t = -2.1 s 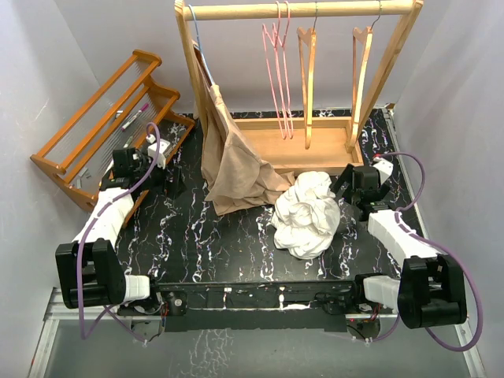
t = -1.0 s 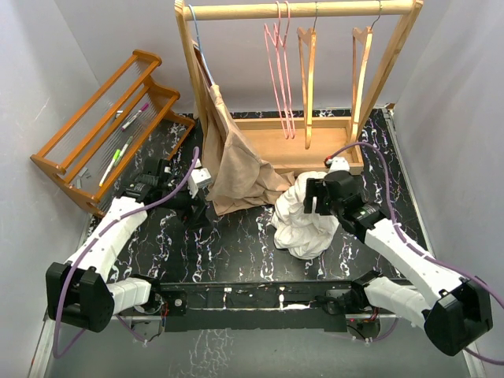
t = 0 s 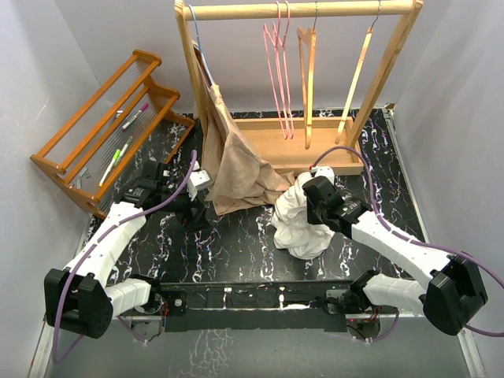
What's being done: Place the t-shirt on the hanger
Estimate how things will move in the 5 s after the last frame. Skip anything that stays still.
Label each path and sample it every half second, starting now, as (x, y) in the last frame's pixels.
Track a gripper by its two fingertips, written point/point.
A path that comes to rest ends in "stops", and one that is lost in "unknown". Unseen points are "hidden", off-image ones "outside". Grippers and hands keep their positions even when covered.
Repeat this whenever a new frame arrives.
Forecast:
white t-shirt with blue print: (305, 215) (299, 216) (298, 215) (297, 212) (297, 211) (295, 209) (284, 204) (273, 198) (269, 192) (269, 186) (272, 182)
robot's left gripper: (202, 207)/(212, 226) (196, 190)/(208, 211) (241, 194)/(245, 216) (275, 191)/(277, 216) (281, 187)/(284, 211) (288, 204)/(289, 207) (282, 185)/(282, 187) (269, 150)/(269, 152) (268, 138)/(269, 140) (265, 128)/(267, 129) (262, 129)/(264, 130)
robot's right gripper: (311, 214)/(313, 214) (300, 205)/(303, 205) (300, 198)/(302, 198) (303, 198)/(305, 198) (307, 197)/(309, 197) (311, 197)/(313, 196) (311, 206)/(317, 205) (297, 206)/(319, 203) (272, 208)/(291, 202) (246, 211)/(266, 204) (257, 207)/(259, 206)

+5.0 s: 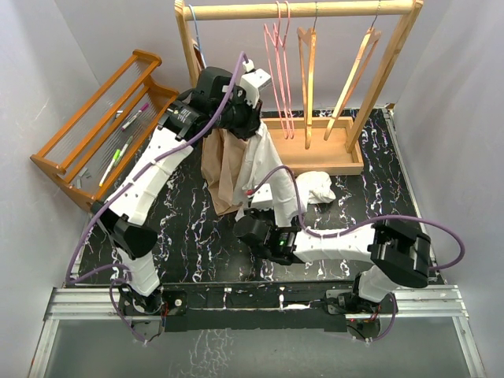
white t-shirt with blue print: (272, 182) (260, 186) (256, 181) (260, 171) (273, 169) (285, 167) (282, 182) (265, 200) (271, 199) (270, 204) (272, 207)
tan shirt: (232, 154) (221, 139) (219, 140) (221, 142) (222, 143) (223, 144) (222, 142) (220, 138) stops
robot's left gripper: (261, 129)/(263, 130) (224, 146)/(225, 148) (217, 133)/(218, 134) (211, 111)/(213, 113) (216, 94)/(218, 96) (220, 67)/(221, 69) (228, 141)/(229, 143) (226, 140)/(227, 142) (225, 160)/(226, 162) (243, 157)/(243, 159) (242, 169)/(242, 170)
robot's right gripper: (258, 207)/(260, 207) (291, 193)/(293, 193) (321, 187)/(323, 187) (328, 171)/(331, 172) (356, 136)/(359, 136) (376, 118)/(379, 119) (351, 151)/(354, 151) (271, 176)/(273, 175) (327, 178)/(329, 178) (315, 202)/(320, 202) (317, 175)/(342, 176)

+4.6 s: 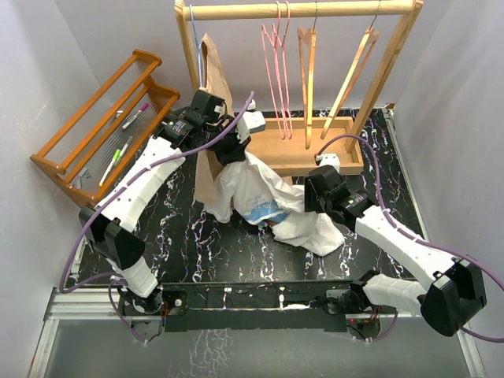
wooden hanger with metal hook: (308, 81) (308, 81) (307, 81) (306, 81) (306, 81) (308, 80) (309, 79) (313, 78) (318, 79) (325, 82) (342, 116)
robot's left gripper: (244, 158)/(245, 159) (241, 170)/(242, 171) (240, 169)/(241, 170) (242, 171)/(242, 173) (243, 172)/(244, 174) stops
robot's right gripper: (310, 201)/(326, 200) (323, 159)/(349, 161) (333, 116)/(362, 118) (288, 91)/(311, 89) (300, 64)/(324, 63) (306, 62)/(326, 62) (313, 56)/(319, 56) (312, 57)/(316, 56) (319, 51)/(324, 50) (325, 54)/(330, 53) (339, 92)/(344, 91)

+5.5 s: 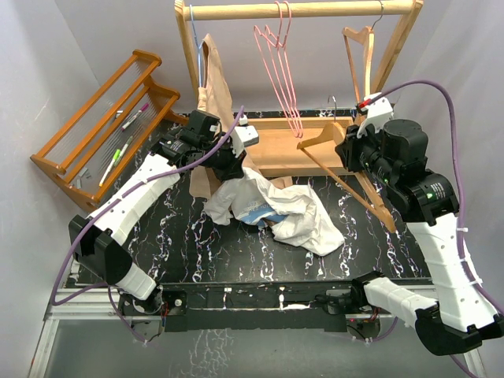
wooden hanger with metal hook: (346, 166) (342, 182) (335, 192) (330, 193) (335, 186) (333, 184) (330, 184) (325, 187) (319, 185) (311, 182) (303, 186)
robot's left gripper: (243, 175)/(244, 176) (244, 168)/(245, 169) (246, 155)/(248, 156) (248, 153)/(250, 154) (248, 155)/(249, 156) (248, 157)/(249, 158) (249, 161)/(250, 162) (247, 169)/(248, 170) (240, 163)/(241, 164) (223, 160)/(224, 162) (215, 172)/(216, 174)
robot's right gripper: (338, 147)/(342, 145) (333, 162)/(336, 161) (323, 177)/(326, 174) (317, 178)/(320, 176) (323, 167)/(327, 165) (327, 162)/(330, 160) (319, 166)/(322, 164) (317, 173)/(320, 170) (308, 174)/(311, 171) (306, 176)/(308, 172) (298, 178)/(299, 174)

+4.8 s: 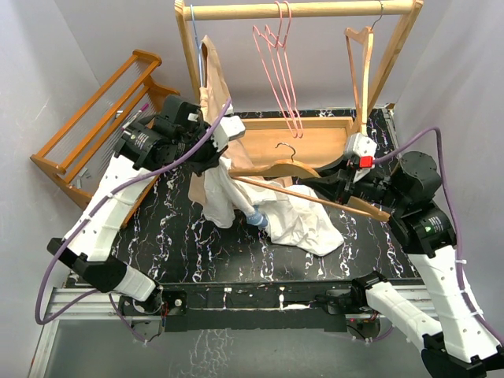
white t-shirt with blue print: (269, 209) (264, 213) (260, 218) (257, 221) (251, 221) stops
wooden hanger with metal hook: (306, 184) (299, 187) (293, 190) (288, 193) (284, 186) (286, 177) (288, 183) (292, 192) (293, 198) (293, 197) (296, 190)
robot's left gripper: (218, 163)/(219, 165) (203, 193)/(204, 195) (198, 193)/(199, 195) (198, 189)/(199, 191) (211, 181)/(212, 183) (195, 188)/(196, 190) (194, 179)/(195, 181) (191, 182)/(192, 184) (196, 178)/(197, 180) (203, 172)/(204, 174) (204, 177)/(205, 179)
robot's right gripper: (301, 178)/(303, 174) (295, 181)/(296, 177) (290, 189)/(290, 184) (289, 188)/(289, 183) (284, 181)/(285, 177) (291, 172)/(292, 167) (290, 178)/(291, 173) (295, 185)/(296, 181) (297, 194)/(298, 190) (292, 189)/(293, 186) (298, 179)/(300, 175)

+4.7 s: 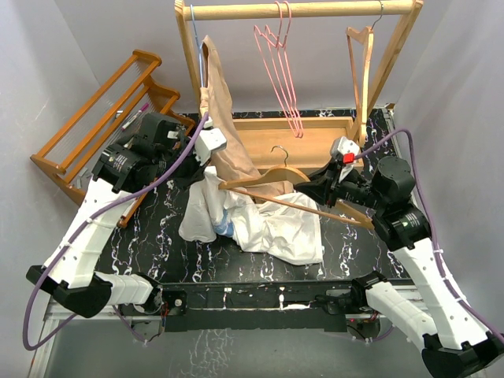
robot's left gripper: (203, 176)/(204, 178) (204, 180)/(205, 181) (203, 186)/(204, 188) (203, 183)/(204, 185) (202, 183)/(203, 185) (202, 186)/(203, 188) (204, 188)/(205, 190) (206, 187)/(207, 189) (209, 186)/(210, 187) (204, 186)/(205, 188) (213, 173)/(214, 174)
robot's right gripper: (295, 183)/(296, 180) (298, 178)/(300, 174) (301, 185)/(303, 181) (297, 190)/(299, 186) (299, 187)/(300, 182) (300, 184)/(302, 180) (296, 188)/(297, 184) (292, 188)/(293, 184) (290, 188)/(291, 183) (289, 192)/(290, 188) (290, 185)/(291, 180)

